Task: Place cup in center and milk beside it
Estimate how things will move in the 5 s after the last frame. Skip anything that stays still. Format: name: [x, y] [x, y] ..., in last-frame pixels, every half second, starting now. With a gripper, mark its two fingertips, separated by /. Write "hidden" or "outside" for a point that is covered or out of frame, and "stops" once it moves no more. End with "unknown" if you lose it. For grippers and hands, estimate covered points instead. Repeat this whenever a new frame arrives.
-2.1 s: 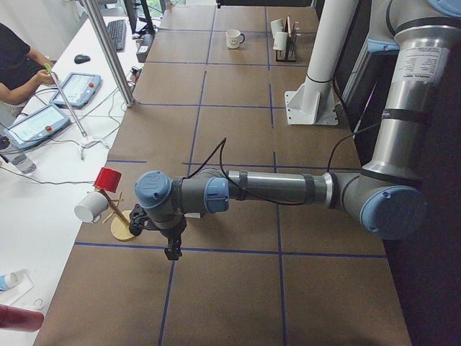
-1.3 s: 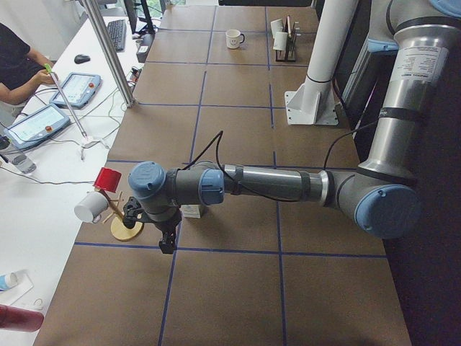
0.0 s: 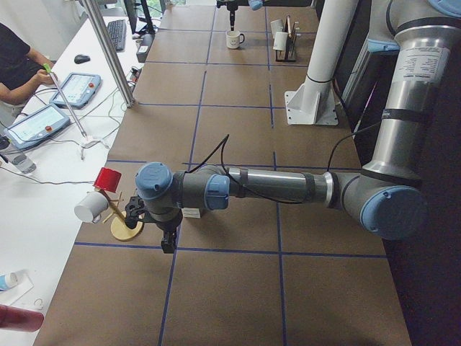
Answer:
white mug with black handle: [234, 39] [231, 46] [227, 53] [224, 63] [221, 83] [219, 93] stops
blue and white milk carton: [192, 200] [192, 200] [192, 200] [192, 200] [192, 200] [192, 200] [192, 200] [192, 200] [192, 200] [191, 199] [186, 179]
robot's left gripper: [174, 248]/[177, 222] [173, 247]/[177, 220] [172, 244]/[176, 218] [171, 242]/[176, 215] [171, 240]/[176, 214] [172, 237]/[177, 211] [175, 209]/[179, 185] [178, 193]/[182, 171] [181, 199]/[185, 178] [186, 201]/[190, 181] [189, 199]/[192, 185]
robot's right gripper: [231, 34]/[231, 29] [231, 39]/[231, 35] [229, 39]/[229, 39] [223, 62]/[223, 61] [218, 84]/[219, 84] [219, 90]/[220, 90] [214, 81]/[217, 76] [214, 62]/[216, 57] stops

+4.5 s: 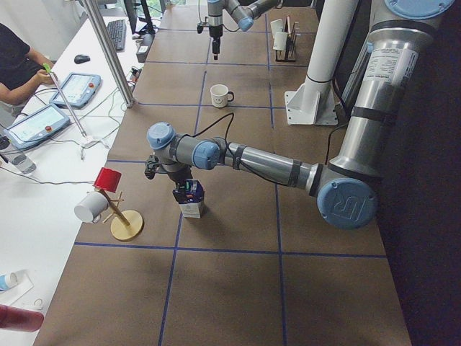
blue and white milk carton: [192, 200] [186, 180] [181, 160] [192, 137] [209, 112] [217, 100] stops
robot's left gripper: [186, 201]/[190, 180] [189, 199]/[192, 185] [180, 167]/[182, 158] [196, 117]/[196, 110] [215, 99]/[214, 93] [218, 97]/[217, 91] [212, 93]/[211, 79] [187, 114]/[191, 98] [153, 187]/[166, 167] [141, 242]/[155, 217] [144, 254]/[157, 228]
robot's right gripper: [215, 62]/[217, 56] [215, 62]/[217, 56] [216, 56]/[218, 51] [216, 46]/[218, 41] [216, 44]/[217, 39] [216, 44]/[217, 39] [215, 42]/[217, 38] [212, 31]/[214, 27] [216, 14]/[216, 9] [222, 5]/outside [223, 4]/outside

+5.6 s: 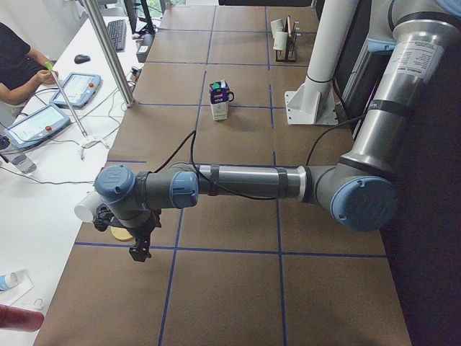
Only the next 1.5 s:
robot's left gripper: [149, 257]/[158, 229] [153, 257]/[163, 230] [165, 256]/[174, 230] [176, 255]/[184, 229]
robot's right gripper: [224, 5]/[222, 1] [228, 8]/[227, 4] [231, 11]/[229, 7] [231, 12]/[230, 8]

